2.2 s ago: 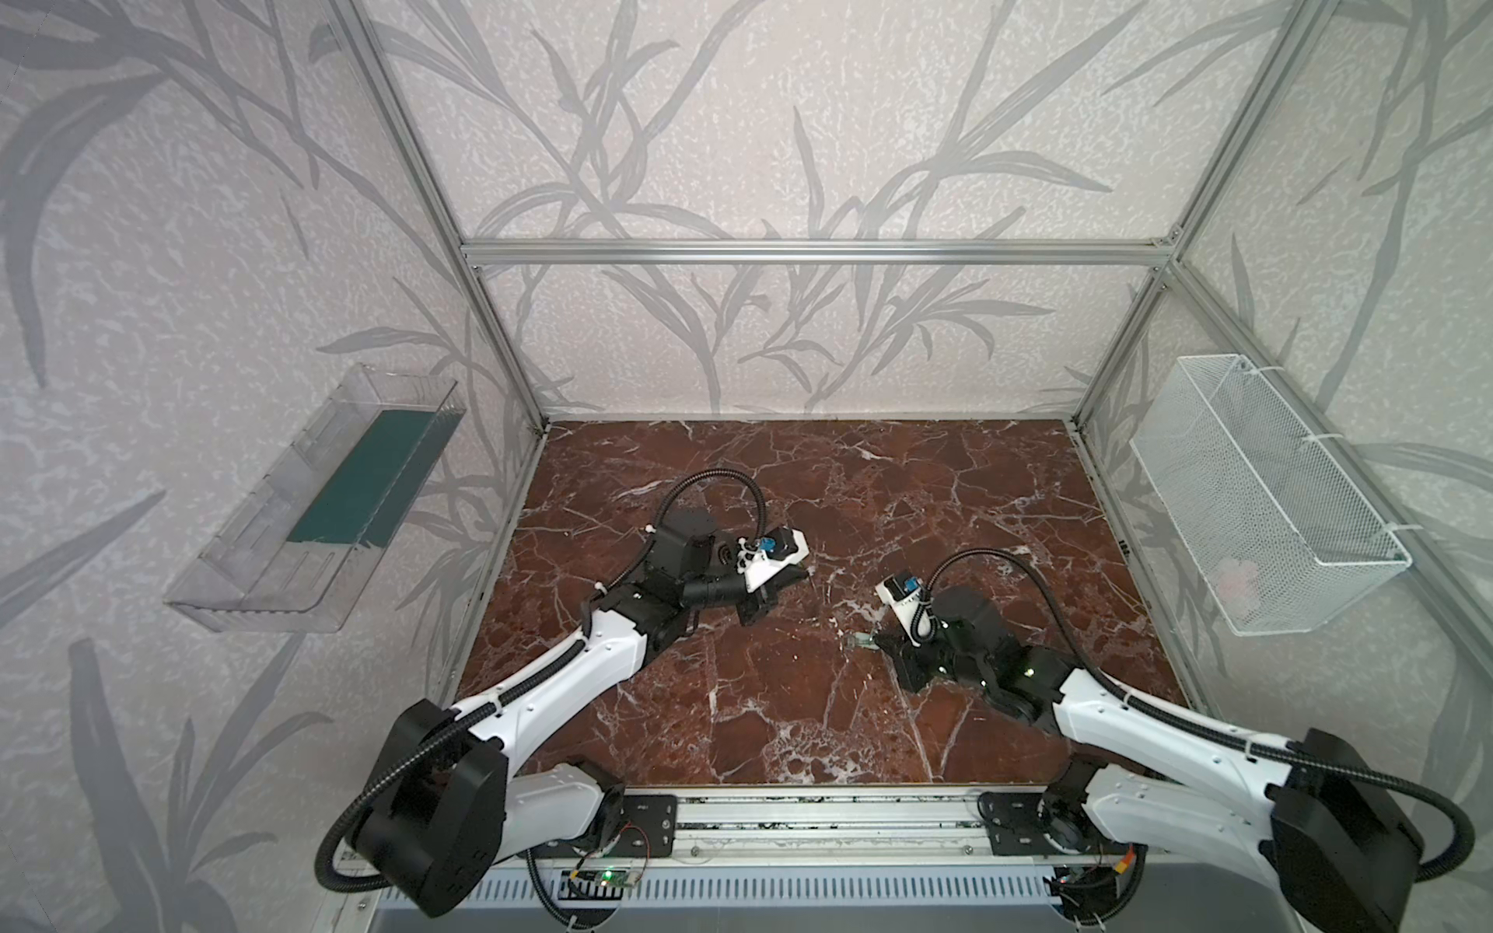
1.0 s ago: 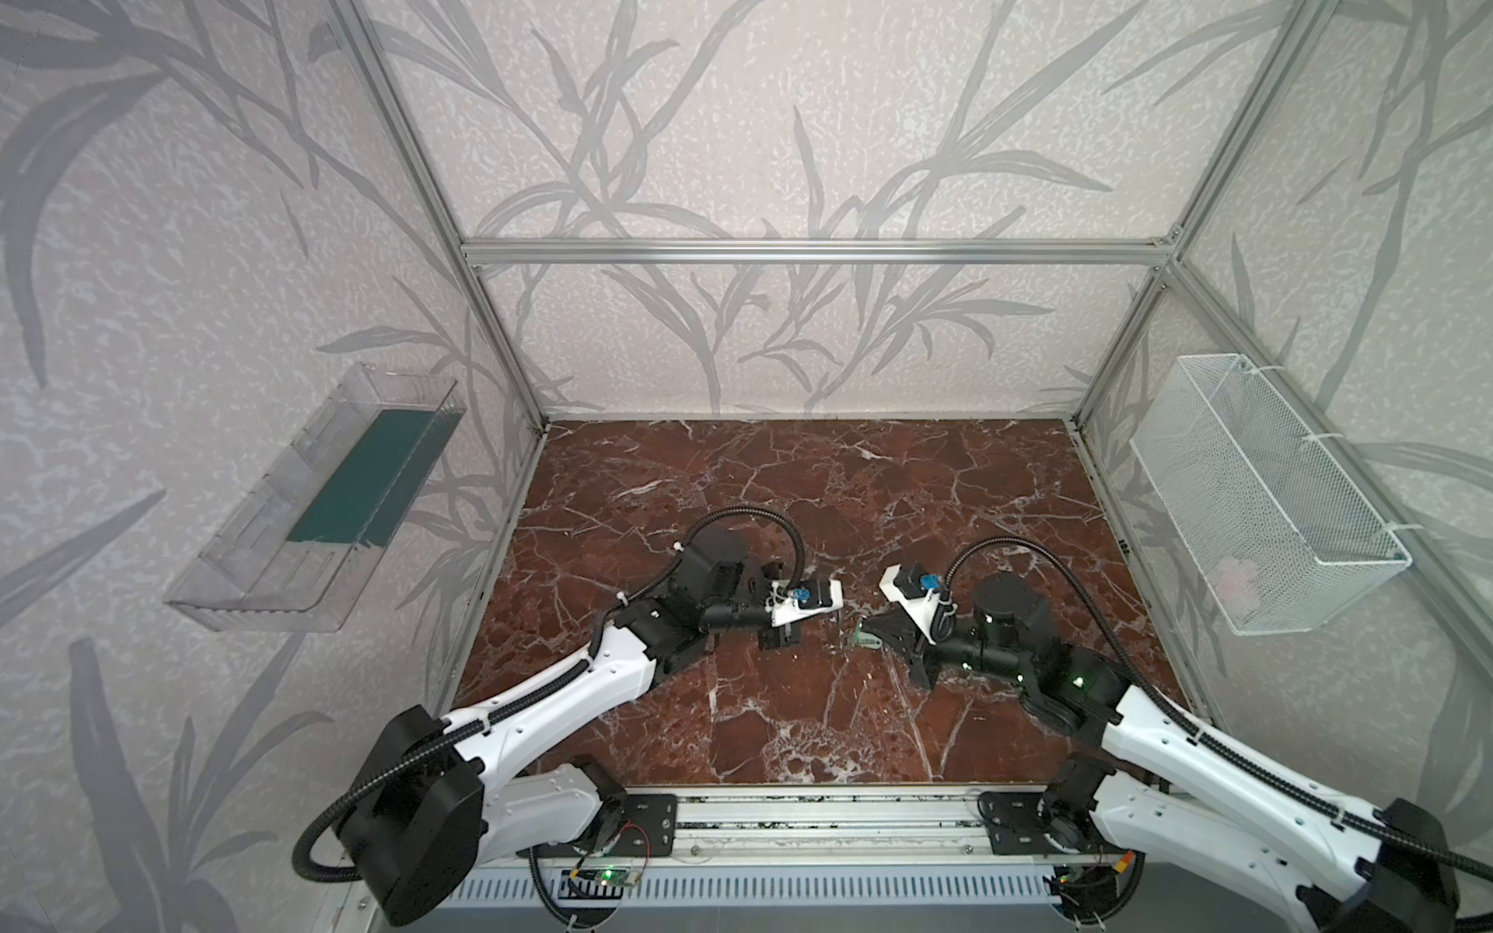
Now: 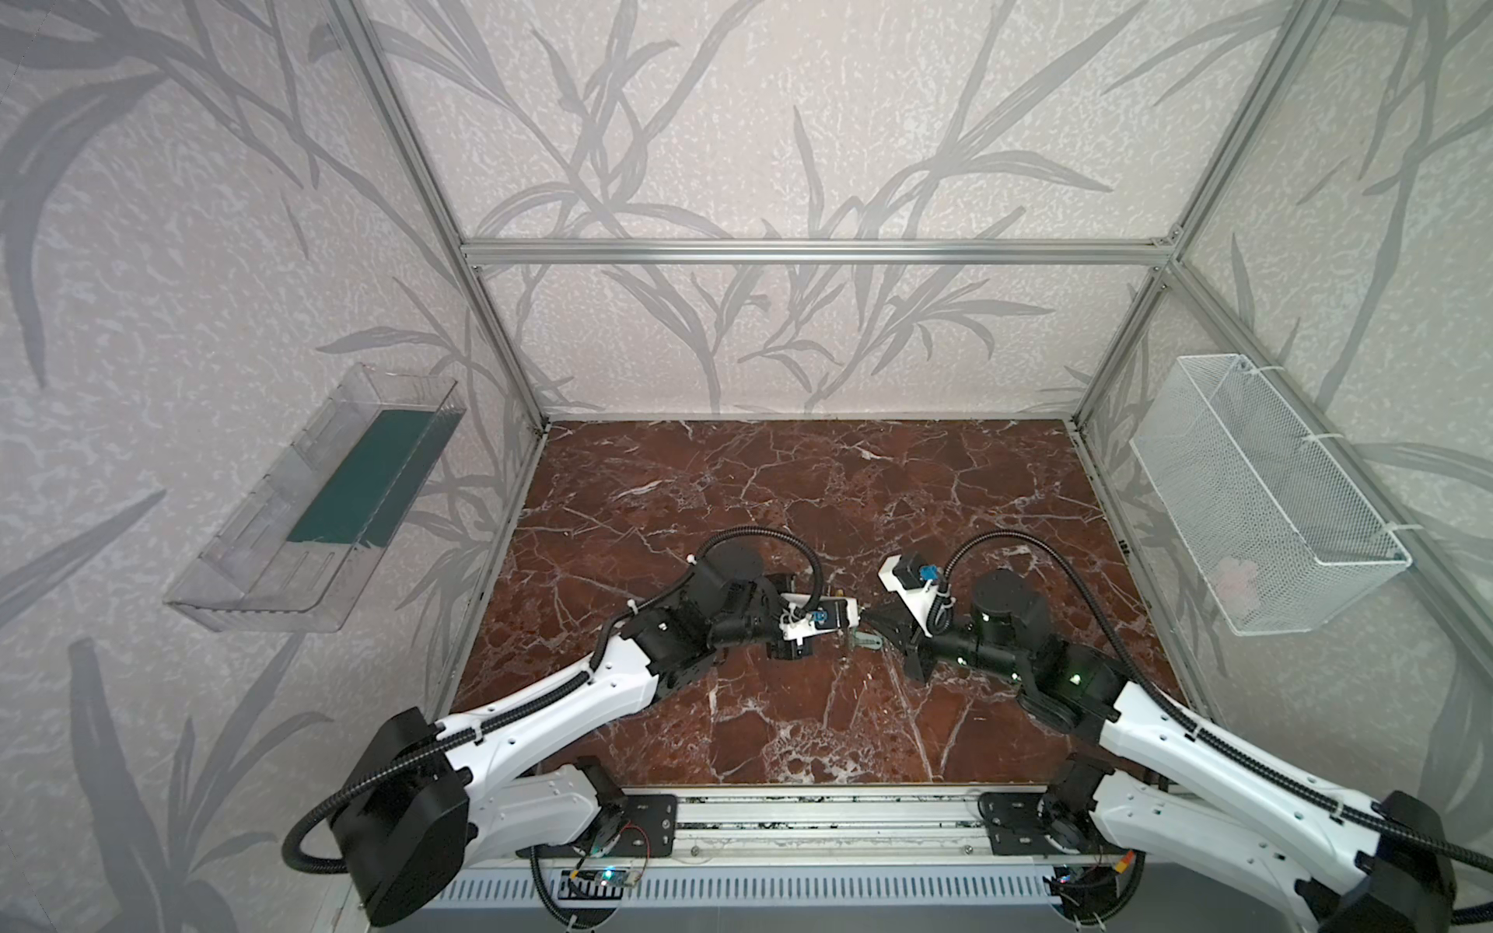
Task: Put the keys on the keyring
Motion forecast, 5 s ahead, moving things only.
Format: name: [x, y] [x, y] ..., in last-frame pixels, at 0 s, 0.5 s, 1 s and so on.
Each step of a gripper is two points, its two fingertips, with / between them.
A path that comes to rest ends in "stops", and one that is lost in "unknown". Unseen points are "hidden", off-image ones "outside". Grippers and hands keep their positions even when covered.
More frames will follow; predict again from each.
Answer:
metal keyring with yellow sleeve: [849, 634] [849, 634] [849, 634] [851, 629] [856, 627] [861, 623] [858, 606] [858, 627] [858, 637] [870, 625] [880, 604]
key with green tag: [861, 625] [861, 623] [863, 620] [863, 626] [869, 630] [875, 634] [873, 636] [872, 640] [872, 641] [882, 634] [889, 610]
left gripper: [847, 625]/[847, 632] [847, 625]/[847, 632] [847, 625]/[847, 632] [849, 619]/[849, 625] [855, 612]/[855, 618] [861, 606]/[861, 611] [860, 608]/[860, 613] [857, 616]/[857, 622] [863, 625]/[863, 632] [872, 620]/[872, 626] [877, 597]/[877, 602]
right gripper: [858, 616]/[858, 623] [858, 613]/[858, 620] [863, 611]/[863, 618] [860, 615]/[860, 622] [865, 613]/[865, 620] [870, 611]/[870, 618] [869, 615]/[870, 622] [867, 622]/[870, 629] [874, 625]/[877, 632] [885, 624]/[888, 632] [896, 614]/[898, 626]

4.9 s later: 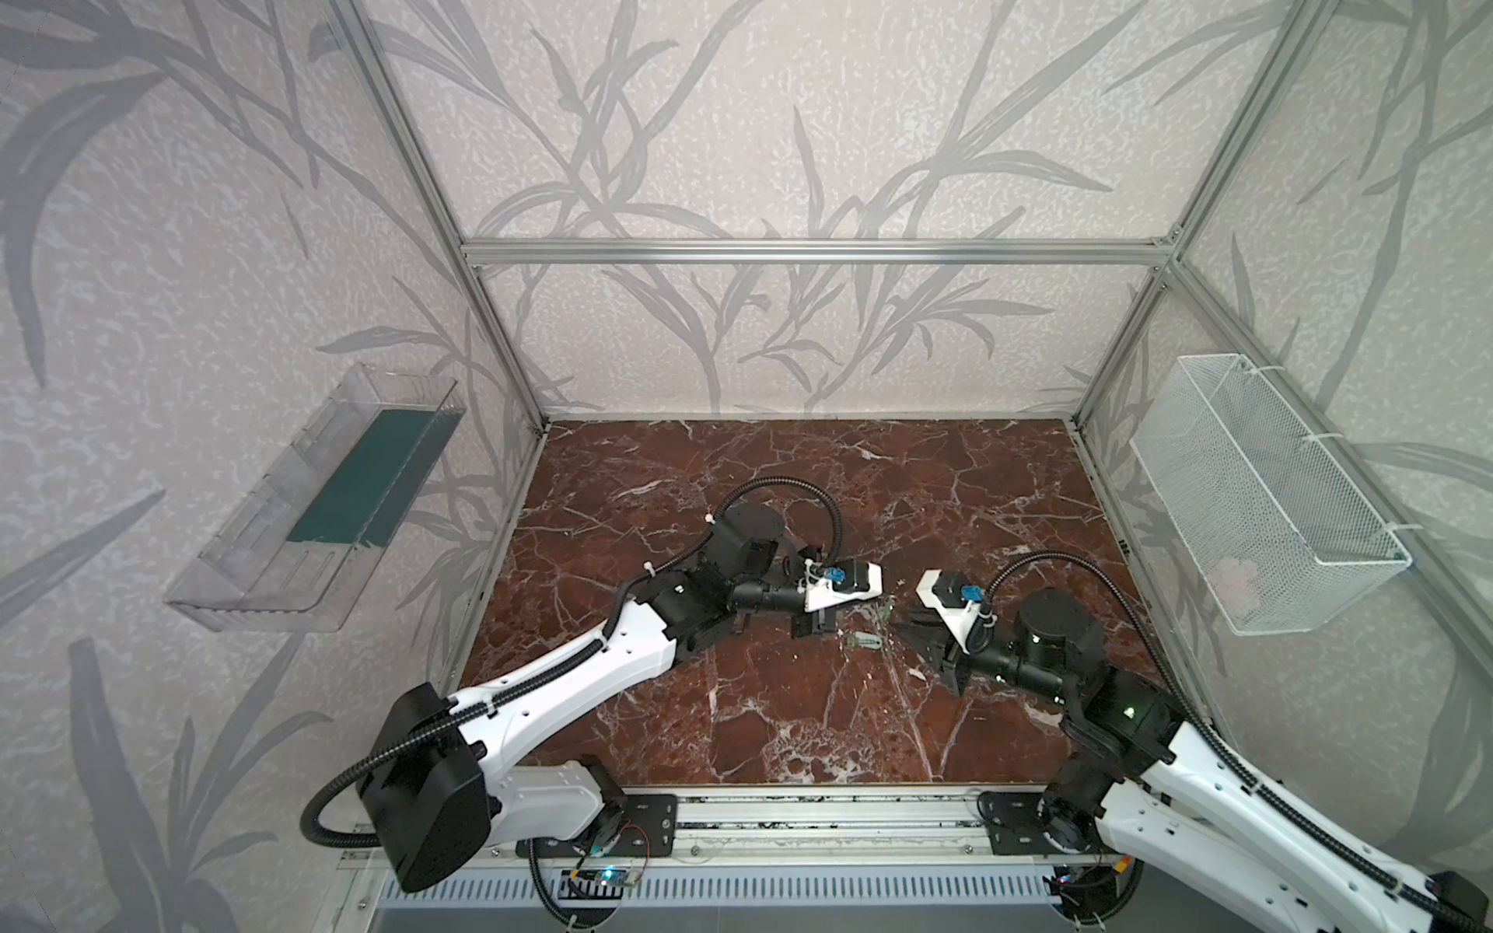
metal keyring with yellow sleeve: [880, 606] [880, 597] [880, 592] [881, 587] [882, 575] [882, 578] [882, 582] [883, 593] [884, 609] stops
right gripper: [898, 618]/[900, 632] [891, 602]/[891, 609] [890, 599]/[890, 606] [889, 599]/[889, 606] [917, 589]/[917, 602] [895, 586]/[895, 593] [892, 585]/[892, 592] [892, 591]/[892, 598] [893, 599]/[893, 606] stops

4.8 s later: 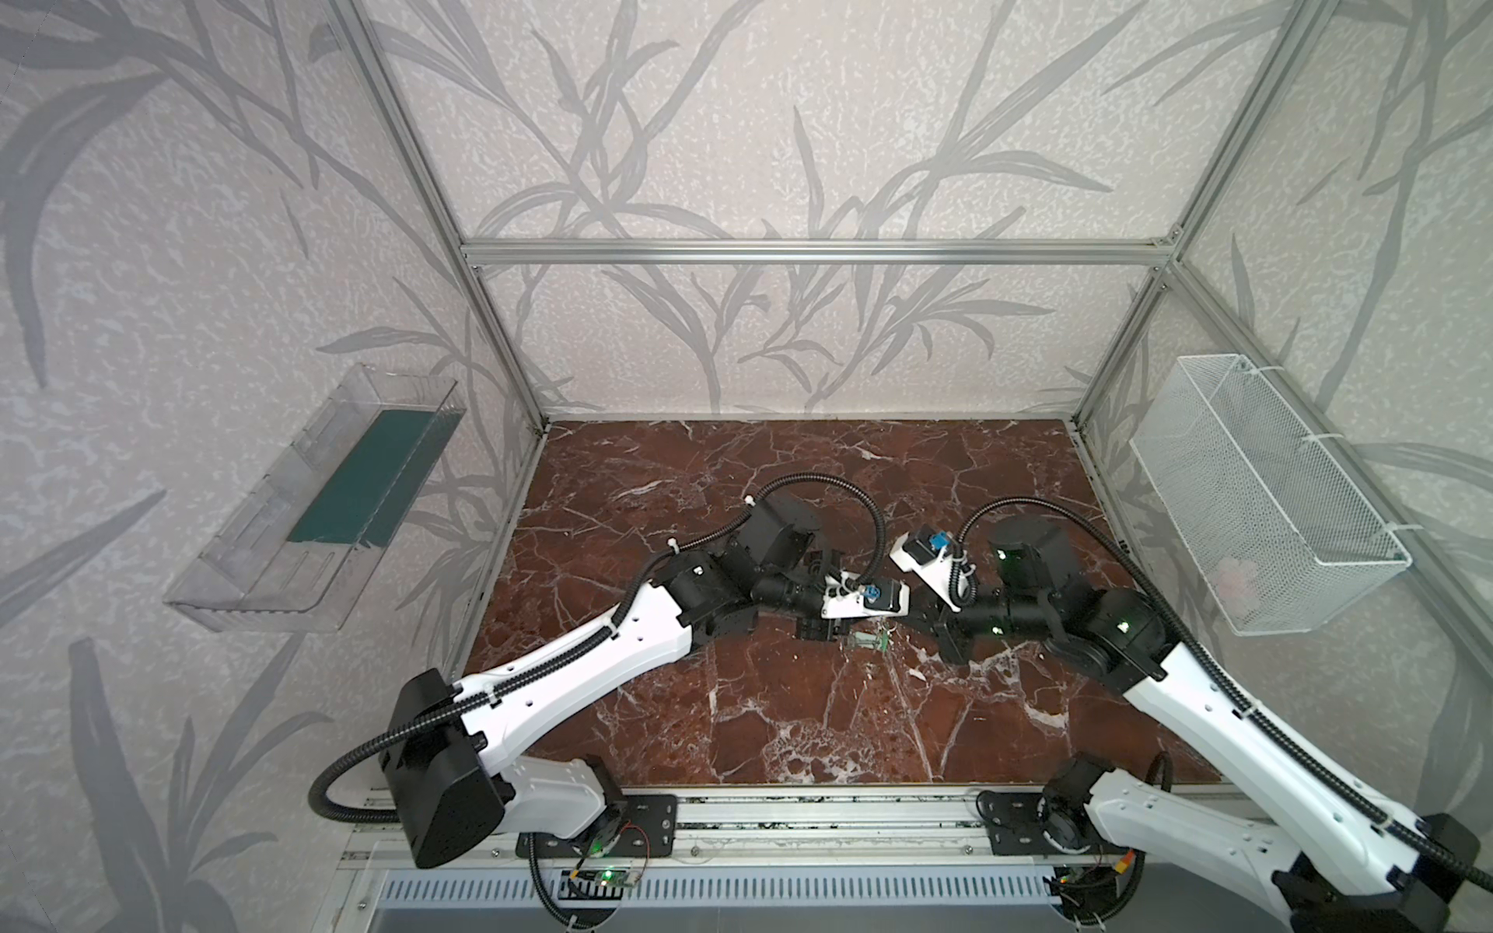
metal keyring with yellow sleeve: [891, 616] [896, 609] [898, 583] [900, 570] [903, 560] [901, 555] stops
key with green tag: [884, 634] [893, 620] [899, 598] [899, 582] [898, 570] [896, 568] [893, 572] [898, 582] [896, 574] [895, 566] [894, 560]
left gripper: [889, 611]/[889, 618] [893, 604]/[893, 611] [898, 574]/[898, 579] [898, 561]/[898, 566] [898, 551]/[898, 556] [900, 548]/[900, 553] [901, 547]/[901, 551] [895, 541]/[895, 545] stops
right gripper: [896, 609]/[896, 616] [896, 606]/[896, 613] [915, 591]/[906, 608] [910, 580]/[899, 595] [908, 568]/[898, 582] [900, 568]/[894, 578] [901, 571]/[894, 582] [915, 578]/[908, 596] [918, 573]/[908, 591] stops

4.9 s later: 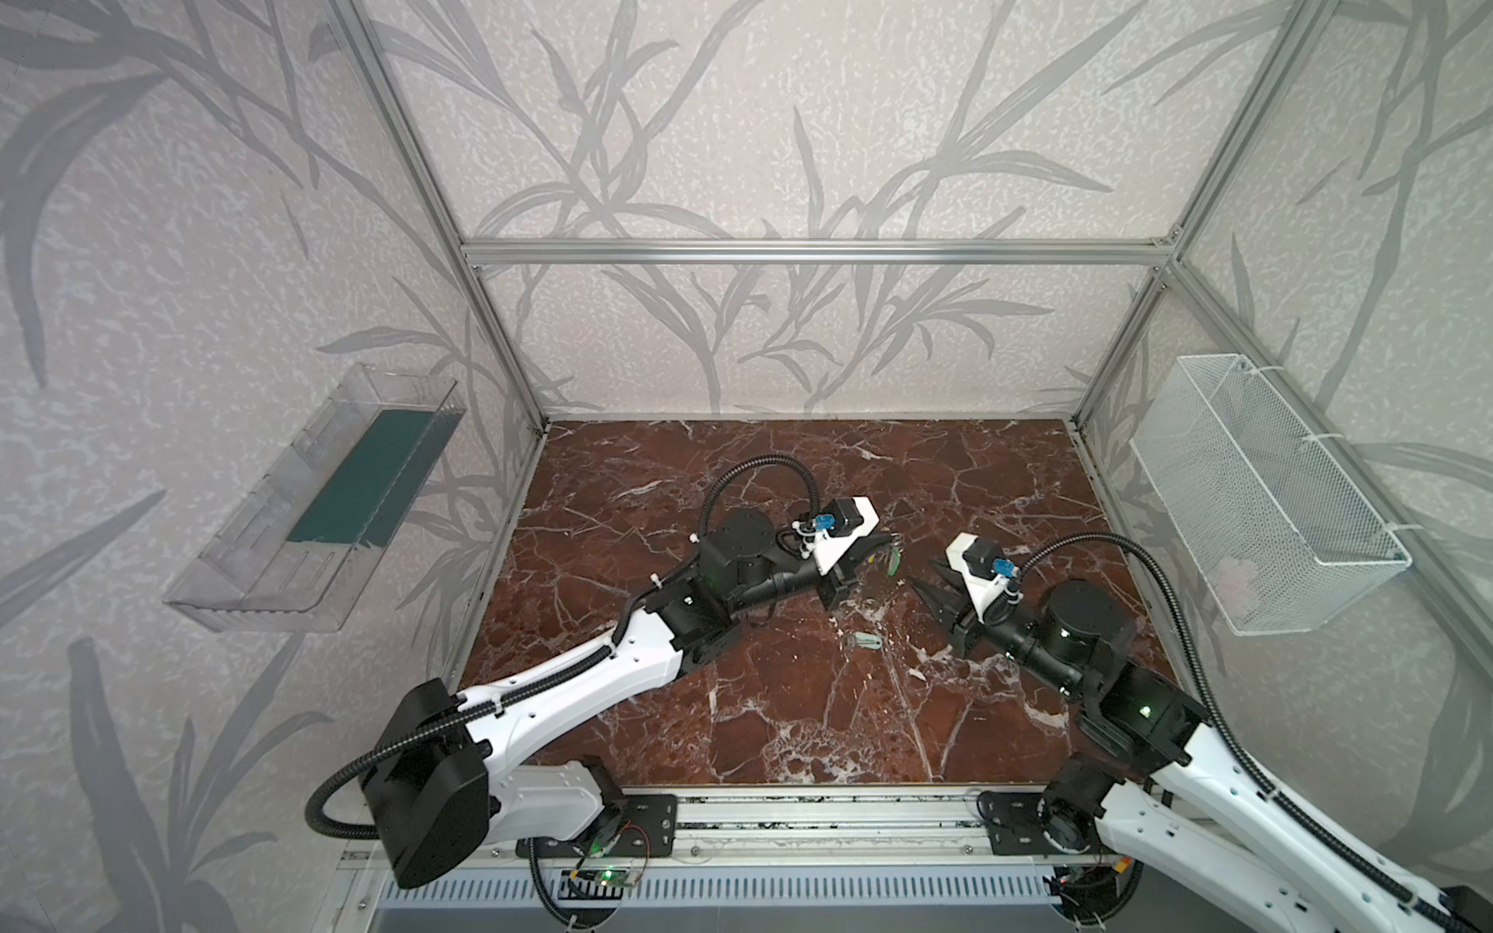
metal keyring with yellow sleeve: [896, 548] [898, 548] [898, 550] [904, 556] [906, 562] [906, 566] [903, 568] [900, 569] [900, 578] [899, 592] [896, 602]
key with green tag: [893, 560] [897, 560] [894, 562] [891, 568] [898, 583] [905, 595] [903, 595] [910, 599] [905, 606] [894, 614] [891, 623]
left gripper: [891, 536]/[891, 541] [895, 538]/[895, 543] [898, 541]/[898, 546] [905, 549]/[905, 553] [907, 555]/[907, 560] [905, 561]/[905, 566] [904, 563]/[904, 568] [903, 564]/[903, 569] [898, 574]/[898, 578] [892, 585]/[892, 590] [893, 597]/[893, 602]
right gripper: [924, 564]/[910, 581] [906, 561]/[898, 571] [901, 560]/[894, 569] [900, 566]/[893, 575] [916, 575]/[909, 589] [928, 581]/[922, 600] [913, 577]/[909, 590] [907, 571]/[905, 578] [910, 578]/[907, 585] [903, 589]/[901, 596] [898, 599]/[898, 606]

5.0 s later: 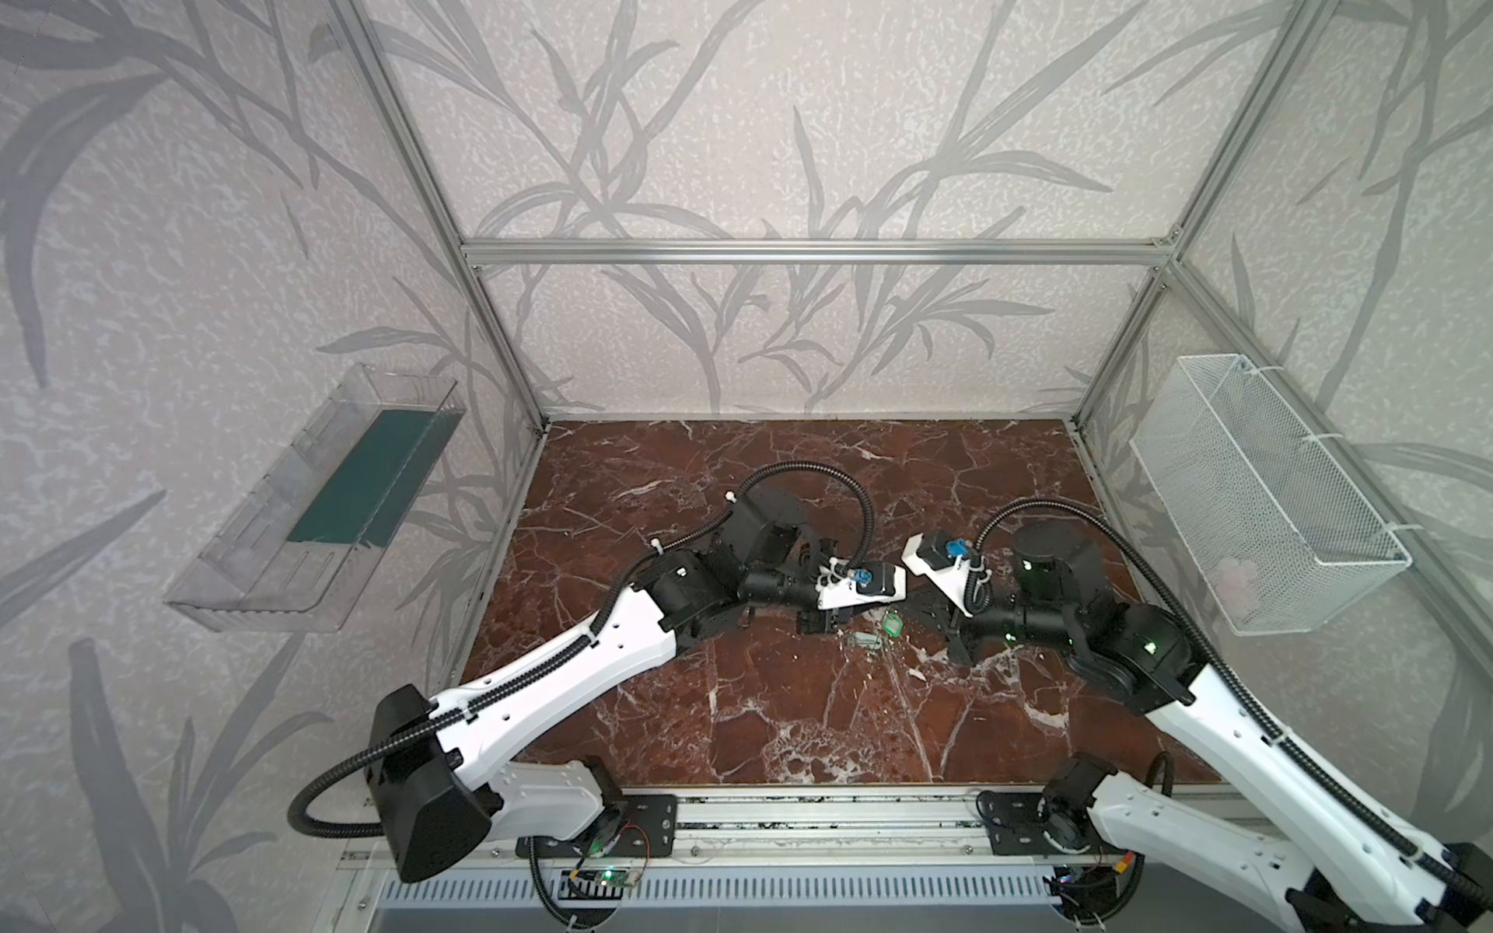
metal keyring with yellow sleeve: [896, 602] [896, 602] [904, 577] [912, 562] [910, 563] [899, 573] [900, 580] [904, 587] [918, 582] [923, 571] [915, 565]
key with green tag: [891, 623] [887, 623] [904, 596] [907, 579] [902, 582] [901, 594] [903, 604] [891, 618] [906, 604] [911, 589] [914, 581]
left gripper: [893, 597]/[893, 602] [896, 597]/[896, 602] [904, 570]/[904, 575] [905, 558]/[905, 562] [905, 562]/[905, 566] [907, 575]/[907, 580] [905, 580]/[905, 585] [913, 587]/[913, 591] [920, 578]/[920, 583] [921, 568]/[921, 573] [919, 564]/[919, 569]
right gripper: [898, 599]/[898, 606] [891, 604]/[891, 611] [922, 591]/[913, 607] [918, 576]/[907, 594] [913, 579]/[906, 586] [916, 587]/[914, 595] [915, 597]/[912, 606] [901, 603]/[895, 614] [919, 600]/[904, 620] [922, 585]/[906, 605] [921, 579]/[911, 593]

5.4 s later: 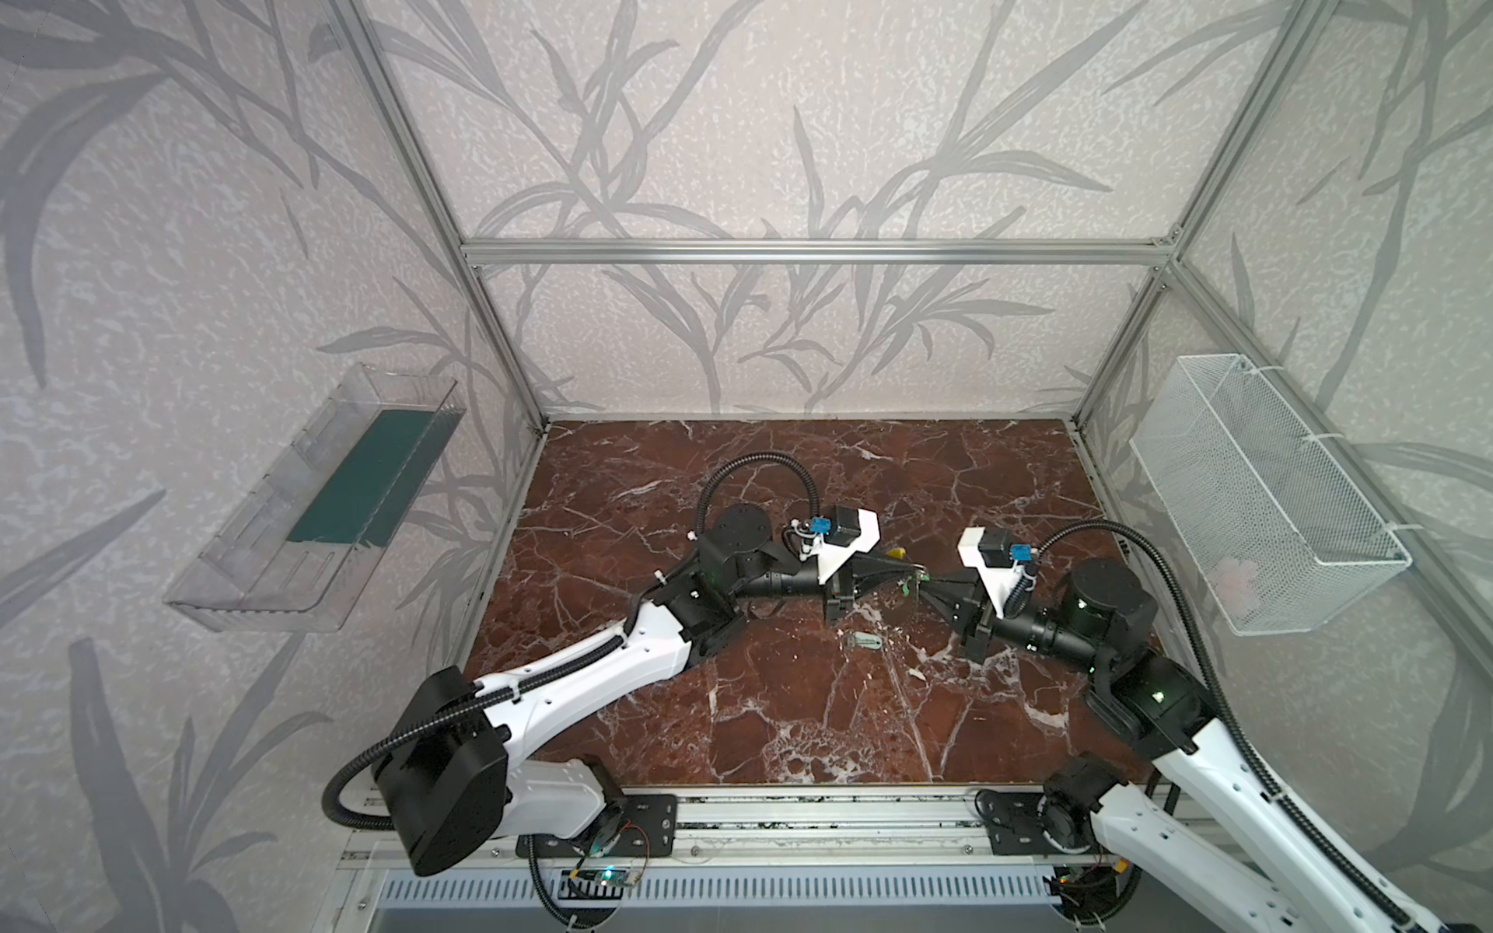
metal keyring with yellow sleeve: [903, 562] [898, 564] [884, 574] [812, 582] [765, 576] [762, 579] [785, 579] [810, 576] stops
key with green tag: [917, 578] [905, 585] [896, 585] [810, 566] [790, 571] [819, 584] [844, 587] [875, 585] stops
left gripper: [917, 564]/[917, 569] [919, 567]/[919, 571] [877, 567]/[875, 574] [774, 543]/[760, 572] [732, 555]/[721, 581] [726, 567]/[717, 586] [737, 561]/[728, 581] [749, 555]/[739, 576] [766, 538]/[758, 550] [778, 537]/[771, 544] [781, 562]/[774, 569]
right gripper: [921, 581]/[919, 588] [917, 585]/[914, 592] [896, 585]/[891, 595] [814, 562]/[809, 573] [790, 569]/[789, 580] [812, 578]/[816, 586] [838, 580]/[843, 587] [870, 578]/[880, 585] [876, 568]/[887, 575] [876, 566]/[889, 573] [867, 574]/[883, 583]

